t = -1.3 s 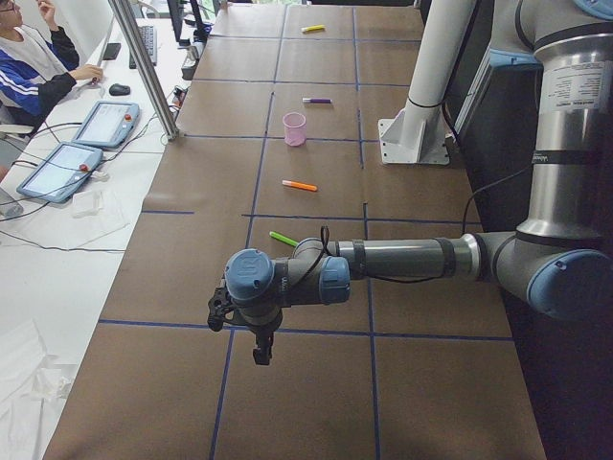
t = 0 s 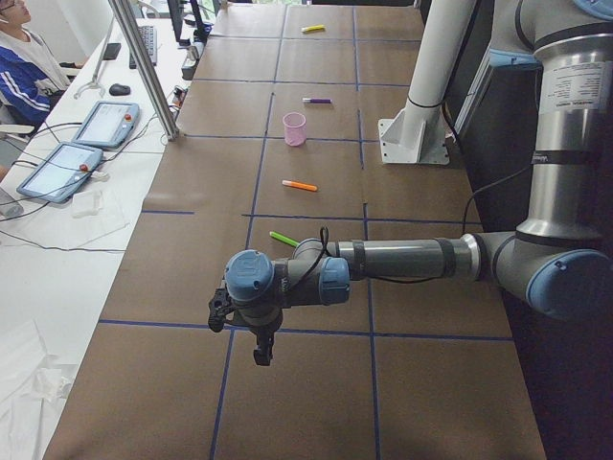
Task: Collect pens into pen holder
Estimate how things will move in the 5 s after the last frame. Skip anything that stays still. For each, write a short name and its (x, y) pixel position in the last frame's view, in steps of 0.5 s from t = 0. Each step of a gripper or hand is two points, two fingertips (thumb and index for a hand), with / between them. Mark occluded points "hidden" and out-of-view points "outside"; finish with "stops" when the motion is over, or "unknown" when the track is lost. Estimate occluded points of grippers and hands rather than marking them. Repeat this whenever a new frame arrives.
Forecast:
human hand on the left: outside outside outside (119, 82)/(130, 86) (118, 81)/(129, 85) (117, 81)/(129, 85) (117, 81)/(129, 85) (105, 74)/(117, 78) (86, 62)/(96, 67) (67, 50)/(76, 55) (50, 37)/(55, 38)
human hand on the right: outside outside outside (90, 51)/(97, 48) (90, 51)/(97, 48) (89, 51)/(96, 48) (88, 52)/(95, 49) (79, 44)/(85, 40) (64, 30)/(69, 25) (50, 17)/(53, 11) (40, 15)/(40, 8)
robot's left gripper: (269, 356)/(274, 319) (263, 346)/(270, 309) (252, 304)/(265, 274) (247, 257)/(264, 233) (263, 240)/(275, 218) (273, 238)/(282, 217) (273, 243)/(283, 222) (277, 244)/(285, 224) (277, 245)/(285, 226) stops
robot's right gripper: outside outside outside outside (296, 1)/outside stops

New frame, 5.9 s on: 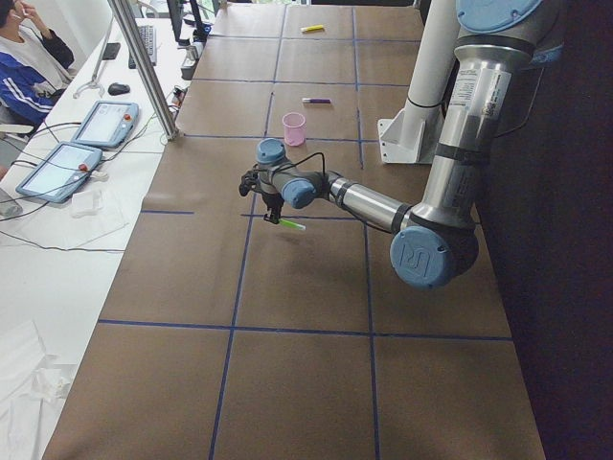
green pen: (286, 222) (283, 185) (280, 147) (277, 110) (279, 108) (282, 107) (284, 106) (288, 113) (291, 120) (293, 125) (293, 125)
robot's left gripper: (277, 223)/(278, 220) (265, 170)/(267, 166) (262, 119)/(264, 116) (269, 105)/(272, 102) (281, 90)/(284, 87) (274, 92)/(277, 89) (275, 101)/(278, 98) (281, 104)/(283, 101) (280, 109)/(286, 101) (276, 108)/(290, 90) (262, 97)/(277, 79)

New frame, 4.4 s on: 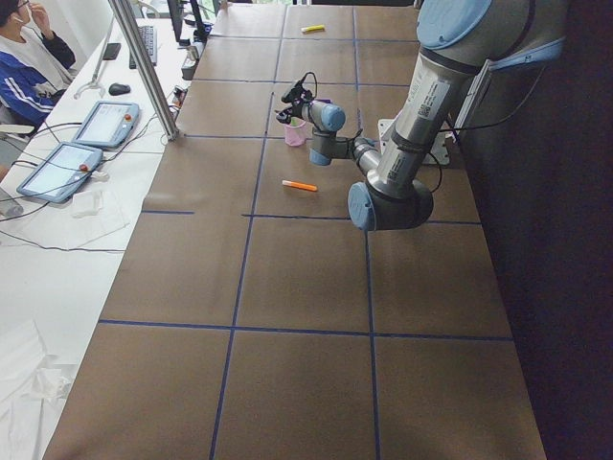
human hand on the right: (32, 12)/(27, 5) (31, 13)/(26, 6) (31, 14)/(25, 7) (31, 14)/(25, 7) (32, 14)/(26, 7) (32, 14)/(26, 7) (32, 14)/(27, 7) (36, 12)/(33, 4) (40, 10)/(40, 2) (36, 14)/(36, 6) (28, 23)/(27, 14)
robot's left gripper: (277, 111)/(290, 94) (266, 99)/(281, 82) (258, 104)/(272, 86) (265, 133)/(277, 115) (269, 149)/(279, 131) (269, 153)/(279, 135) stops
robot's right gripper: (295, 4)/outside (295, 6)/(293, 0) (297, 13)/(294, 7) (303, 18)/(299, 10) (308, 21)/(303, 14) (306, 25)/(300, 17) (308, 27)/(303, 20) (308, 28)/(302, 21) (308, 29)/(302, 22) stops

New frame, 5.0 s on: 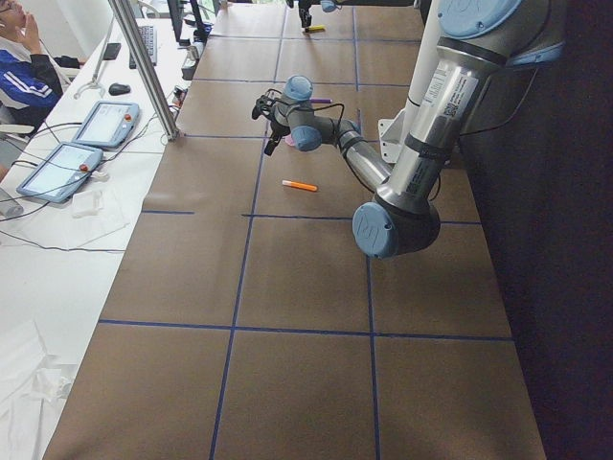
yellow pen: (313, 29) (309, 26) (304, 24) (296, 20) (281, 13) (271, 15) (270, 38) (279, 62) (285, 82) (289, 99) hidden
human hand on the left: (21, 26)/(21, 15) outside outside outside outside (26, 35)/(33, 37) (56, 81)/(62, 82) (59, 85)/(65, 86) stops
human hand on the right: (28, 24)/(26, 14) (34, 23)/(36, 15) (41, 23)/(46, 15) (45, 22)/(53, 15) outside outside outside outside outside outside outside
robot's left gripper: (268, 155)/(278, 137) (268, 155)/(278, 137) (269, 155)/(278, 138) (271, 165)/(280, 147) (273, 176)/(281, 159) (275, 181)/(283, 164) (282, 187)/(290, 169) stops
robot's right gripper: (307, 32)/(304, 27) (306, 31)/(305, 29) (302, 29)/(301, 28) (287, 20)/(286, 19) (269, 6)/(268, 5) (256, 8)/(255, 7) (258, 29)/(257, 29) (268, 55)/(266, 54) (272, 69)/(271, 68) (277, 91)/(276, 89) (282, 102)/(280, 101)

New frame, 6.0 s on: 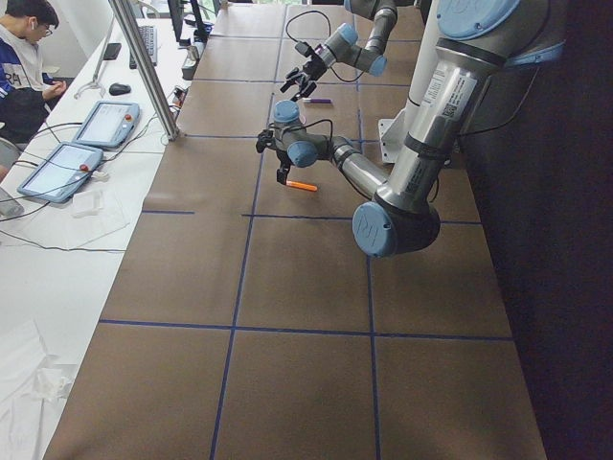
orange pen: (300, 185) (300, 185) (300, 185) (300, 185) (300, 185) (300, 184) (297, 166) (292, 137) (292, 123) (292, 109) (291, 108)
human hand on the left: (58, 84)/(65, 85) (54, 92)/(61, 94) (52, 94)/(59, 96) (51, 93)/(58, 95) (46, 95)/(53, 97) (46, 95)/(53, 97) (33, 83)/(40, 85) outside outside (3, 34)/(8, 38) (5, 39)/(10, 44)
robot's left gripper: (285, 185)/(293, 167) (285, 187)/(293, 170) (286, 190)/(293, 173) (288, 190)/(292, 179) (289, 189)/(293, 180) (291, 186)/(292, 183) (288, 168)/(289, 165) (281, 135)/(283, 132) (273, 113)/(275, 110) (281, 99)/(284, 95) (290, 98)/(293, 95)
robot's right gripper: (289, 103)/(280, 93) (285, 96)/(277, 87) (283, 75)/(278, 65) (279, 64)/(276, 55) (278, 62)/(275, 53) (278, 62)/(275, 53) (278, 62)/(276, 52) (284, 69)/(284, 57) (290, 72)/(291, 61) (296, 72)/(296, 61) (295, 72)/(295, 62)

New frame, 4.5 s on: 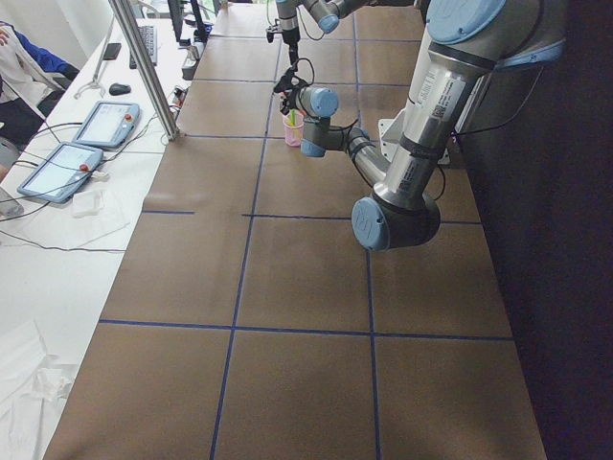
orange pen: (292, 108) (291, 108) (290, 108) (289, 110) (289, 114) (290, 119) (294, 127) stops
human hand on the left: (3, 34)/(8, 38) (5, 39)/(11, 44) (7, 45)/(13, 51) outside outside outside outside outside outside outside outside
robot's left gripper: (282, 99)/(285, 95) (290, 98)/(293, 94) (279, 97)/(282, 94) (272, 102)/(274, 99) (278, 107)/(281, 103) (281, 110)/(287, 101) (277, 108)/(290, 89) (273, 97)/(286, 77) (277, 105)/(289, 85) (273, 124)/(284, 104) (270, 126)/(282, 105)
robot's right gripper: (296, 72)/(296, 61) (295, 72)/(295, 62) (293, 73)/(294, 62) (293, 73)/(293, 62) (293, 73)/(293, 62) (293, 73)/(293, 62) (294, 74)/(294, 63) (298, 82)/(298, 70) (300, 98)/(302, 86) (305, 103)/(307, 91) (307, 103)/(310, 91)

